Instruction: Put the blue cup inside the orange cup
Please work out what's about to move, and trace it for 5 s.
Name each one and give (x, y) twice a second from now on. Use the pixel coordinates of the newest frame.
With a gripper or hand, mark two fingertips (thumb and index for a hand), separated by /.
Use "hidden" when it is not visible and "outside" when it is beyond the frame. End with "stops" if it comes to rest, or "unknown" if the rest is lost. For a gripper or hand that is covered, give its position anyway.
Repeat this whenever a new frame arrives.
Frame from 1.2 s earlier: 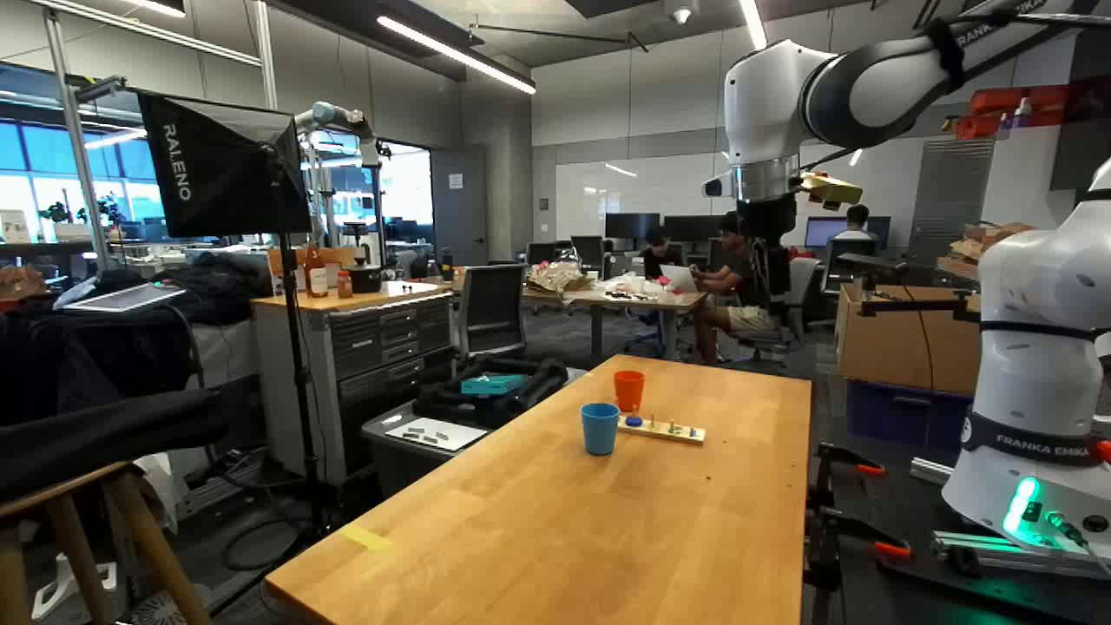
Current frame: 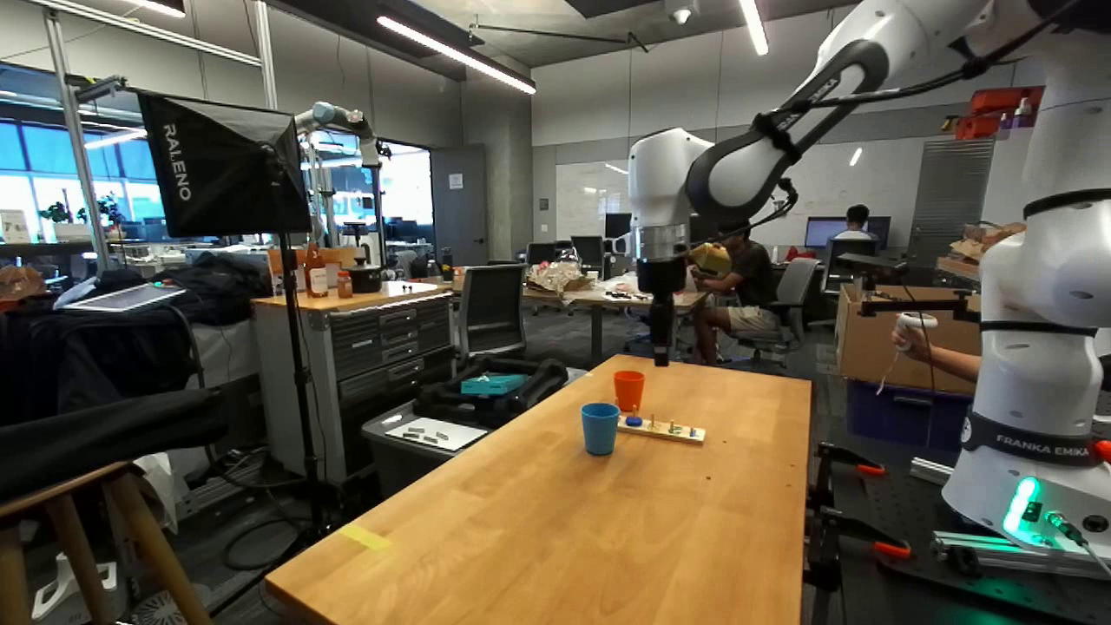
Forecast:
blue cup: (599, 429) (599, 429) (599, 429) (594, 429) (592, 424) (576, 390) (583, 370) (604, 363) (625, 356) stops
human hand: (904, 325)/(892, 335) (889, 343)/(876, 351) (883, 357)/(869, 364) (900, 353)/(887, 361) (915, 344)/(903, 353) (930, 330)/(919, 338) (943, 334)/(932, 342) (953, 349)/(942, 357) (964, 364)/(952, 373) (961, 367)/(947, 377) (953, 367)/(937, 377)
gripper: (666, 346)/(663, 365) (617, 386)/(605, 405) (595, 420)/(580, 441) (582, 430)/(575, 439) (578, 416)/(577, 417) (567, 388)/(565, 389) (558, 339)/(557, 339) (588, 331)/(587, 332) (612, 344)/(611, 344) (624, 354)/(623, 355) (618, 351)/(617, 352)

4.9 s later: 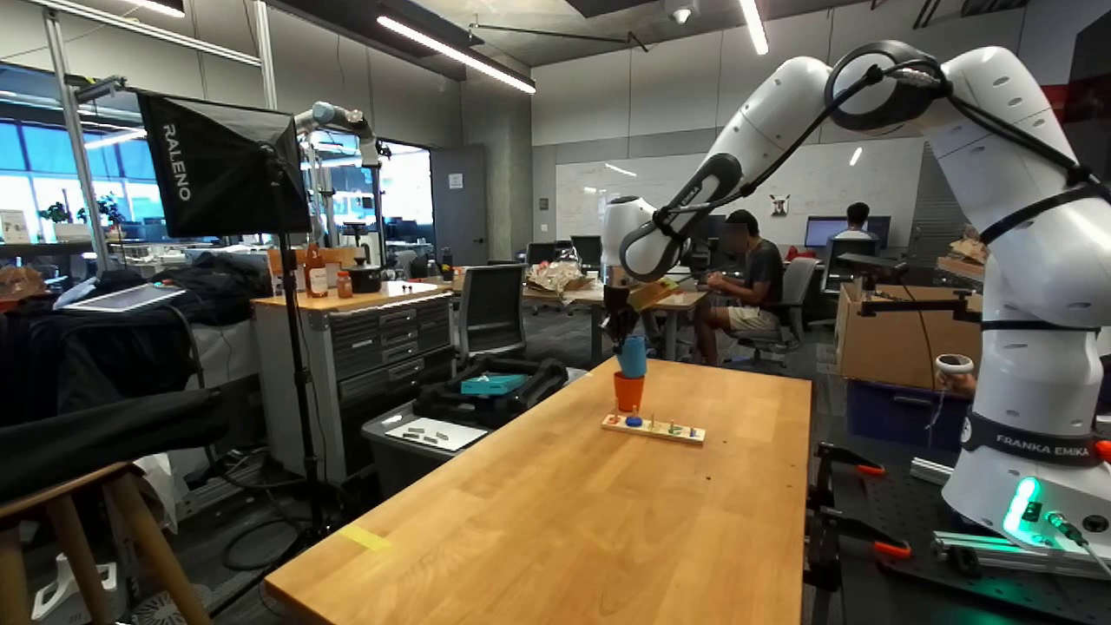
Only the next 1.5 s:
blue cup: (632, 358) (627, 379) stops
human hand: (953, 366)/(937, 377) (954, 365)/(938, 374) (967, 318)/(955, 327) (989, 238)/(983, 248)
gripper: (619, 351)/(618, 352) (618, 348)/(612, 352) (622, 344)/(603, 354) (619, 313)/(600, 319)

